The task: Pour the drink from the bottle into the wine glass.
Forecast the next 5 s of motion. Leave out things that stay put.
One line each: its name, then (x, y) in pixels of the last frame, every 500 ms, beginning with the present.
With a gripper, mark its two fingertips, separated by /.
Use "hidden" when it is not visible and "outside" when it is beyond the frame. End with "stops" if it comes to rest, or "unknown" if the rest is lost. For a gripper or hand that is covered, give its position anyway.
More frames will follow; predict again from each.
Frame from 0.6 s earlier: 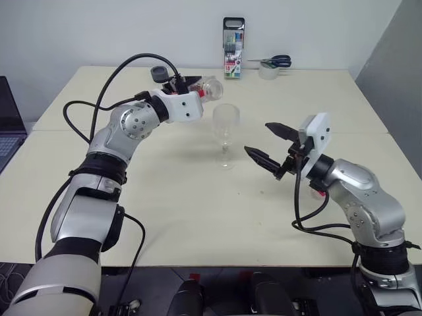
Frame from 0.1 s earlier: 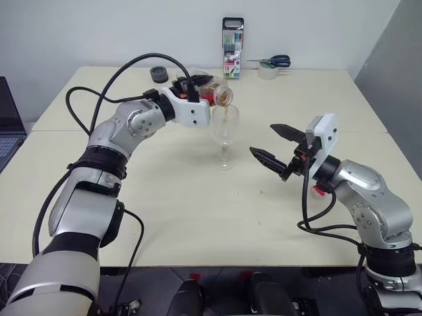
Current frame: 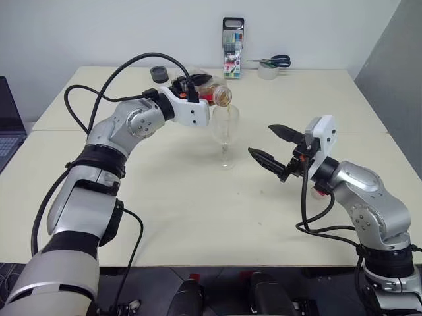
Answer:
clear plastic drink bottle with red label: (200, 88) (198, 83) (196, 81) (196, 80) (196, 76) (197, 72) (196, 70) (196, 70) (196, 70) (197, 71) (190, 74)
left gripper: (212, 76)/(199, 101) (210, 73)/(196, 97) (210, 71)/(195, 96) (210, 70)/(195, 94) (210, 66)/(195, 90) (211, 62)/(196, 87) (211, 60)/(196, 85) (210, 60)/(195, 84) (210, 60)/(195, 84) (211, 61)/(197, 85) (190, 64)/(198, 84)
right gripper: (268, 126)/(248, 148) (266, 127)/(245, 149) (263, 129)/(243, 150) (260, 131)/(240, 152) (258, 132)/(237, 153) (256, 132)/(235, 153) (255, 132)/(234, 153) (261, 130)/(239, 152) (268, 128)/(247, 149) (267, 129)/(246, 151) (257, 134)/(237, 158)

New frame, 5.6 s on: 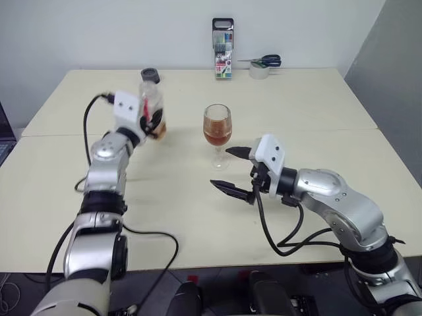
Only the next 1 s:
clear plastic drink bottle with red label: (152, 113) (125, 138) (124, 138)
left gripper: (137, 108)/(162, 109) (109, 132)/(134, 130) (103, 140)/(140, 139)
right gripper: (225, 150)/(210, 180) (213, 141)/(196, 169) (213, 141)/(196, 169)

